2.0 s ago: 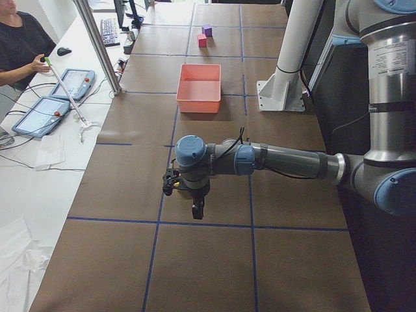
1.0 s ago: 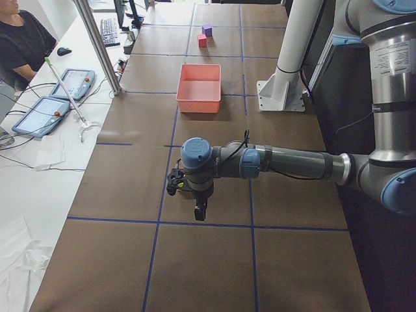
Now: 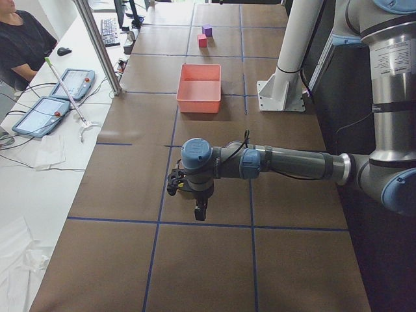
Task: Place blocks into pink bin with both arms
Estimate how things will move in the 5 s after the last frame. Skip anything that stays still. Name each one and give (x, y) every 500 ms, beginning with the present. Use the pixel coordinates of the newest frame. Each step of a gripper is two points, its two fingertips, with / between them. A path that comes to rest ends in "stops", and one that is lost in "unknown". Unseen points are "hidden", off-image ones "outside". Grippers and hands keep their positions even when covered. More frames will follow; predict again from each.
purple block: (207, 31) (207, 31) (207, 31) (207, 31) (206, 30) (206, 29) (206, 31) (206, 35) (207, 46) (209, 62) (207, 70)
robot's left gripper: (203, 217)/(207, 195) (203, 218)/(207, 196) (203, 219)/(207, 197) (203, 219)/(207, 197) (203, 219)/(207, 197) (203, 219)/(207, 197) (203, 219)/(207, 197) (198, 213)/(204, 192) (195, 185)/(201, 166) (201, 170)/(204, 153) (203, 168)/(204, 152)
robot's right gripper: (222, 9)/(221, 5) (216, 20)/(212, 15) (212, 28)/(207, 23) (212, 31)/(207, 26) (212, 34)/(208, 29) (210, 36)/(207, 32) (209, 30)/(205, 27) (206, 32)/(204, 29) (209, 51)/(208, 48) (208, 66)/(209, 63) (207, 75)/(208, 70)

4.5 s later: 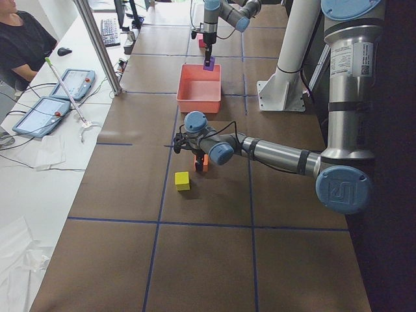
purple block: (209, 63) (207, 71) (205, 79) (204, 84) stops
orange block: (202, 162) (201, 162) (201, 161) (200, 160) (200, 127) (201, 94) (202, 86) (202, 92) stops
robot's left gripper: (201, 169)/(204, 152) (203, 168)/(204, 152) (202, 169)/(203, 154) (201, 162)/(201, 153) (193, 117)/(193, 108) (200, 87)/(199, 78) (207, 92)/(206, 84) (208, 93)/(207, 79) (208, 92)/(206, 78) (207, 91)/(206, 77) (203, 81)/(202, 65)
robot's right gripper: (208, 67)/(209, 63) (206, 75)/(208, 70) (203, 71)/(205, 64) (200, 51)/(202, 45) (198, 37)/(199, 30) (197, 34)/(198, 27) (197, 38)/(195, 31) (199, 43)/(196, 37) (203, 45)/(201, 39) (205, 46)/(202, 40) (207, 47)/(205, 43)

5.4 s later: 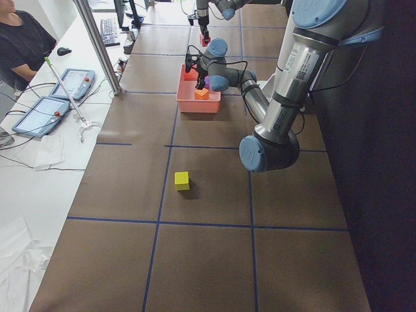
red block: (205, 40) (207, 49) (209, 57) (210, 64) (212, 69) (213, 74) (213, 74) (213, 74) (213, 74) (213, 74) hidden
yellow block: (182, 181) (182, 181) (182, 181) (182, 181) (182, 181) (182, 181) (182, 181) (182, 181) (182, 170) (183, 129) (191, 109)
robot's left gripper: (197, 89)/(197, 73) (190, 110)/(192, 94) (184, 134)/(188, 119) (181, 155)/(186, 140) (182, 167)/(188, 153) (185, 184)/(190, 168) (183, 188)/(183, 172) (183, 190)/(182, 174) (181, 185)/(181, 175) (184, 139)/(182, 130) (202, 90)/(198, 82)
robot's right gripper: (208, 46)/(206, 42) (210, 50)/(208, 46) (211, 62)/(209, 58) (213, 72)/(210, 66) (215, 70)/(212, 62) (214, 54)/(211, 48) (215, 49)/(213, 42) (215, 48)/(213, 42) (215, 47)/(213, 41) (216, 44)/(213, 38) (216, 43)/(214, 37)

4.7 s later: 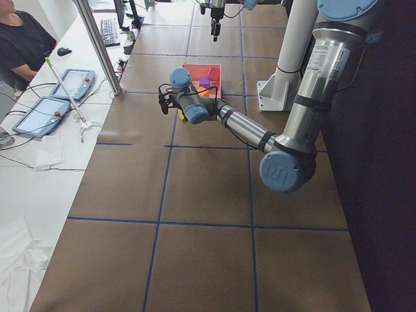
yellow block: (184, 113) (196, 106) (208, 98) stops
robot's left gripper: (188, 116)/(186, 107) (208, 86)/(204, 78) (213, 87)/(210, 79) (214, 89)/(208, 75) (210, 97)/(205, 82) (207, 130)/(207, 114) (207, 172)/(213, 154) (215, 204)/(222, 184) (204, 202)/(210, 182) (195, 206)/(198, 183) (189, 212)/(192, 189)
robot's right gripper: (216, 44)/(214, 38) (216, 43)/(214, 37) (217, 40)/(216, 33) (217, 38)/(217, 32) (217, 30)/(216, 23) (218, 19)/(216, 12) (220, 7)/(217, 2) (226, 3)/outside stops

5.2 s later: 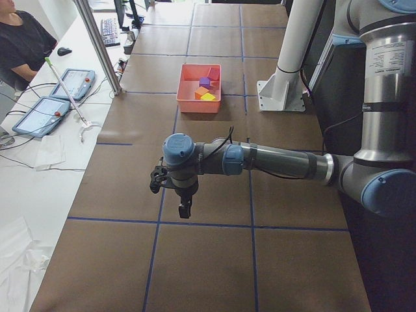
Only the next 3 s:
robot's left gripper: (188, 216)/(193, 194) (194, 218)/(198, 195) (199, 216)/(202, 193) (203, 219)/(205, 195) (202, 217)/(205, 194) (206, 219)/(208, 195) (207, 220)/(209, 196)

